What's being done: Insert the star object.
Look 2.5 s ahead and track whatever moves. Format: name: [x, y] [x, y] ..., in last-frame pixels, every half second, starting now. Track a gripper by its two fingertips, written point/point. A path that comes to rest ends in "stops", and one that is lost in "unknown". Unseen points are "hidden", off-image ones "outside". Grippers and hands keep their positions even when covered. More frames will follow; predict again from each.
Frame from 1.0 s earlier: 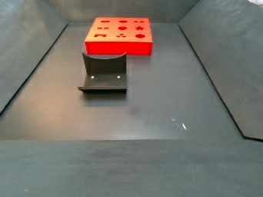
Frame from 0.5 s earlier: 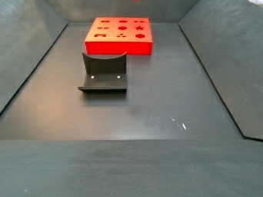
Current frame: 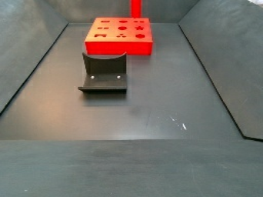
red star peg: [136, 8] [137, 12] [138, 13] [139, 14] [139, 16] [138, 20]
robot gripper: outside [133, 3]/[143, 5] [134, 5]/[144, 7] [135, 7]/[145, 9] [136, 10]/[146, 12] [135, 15]/[145, 17]

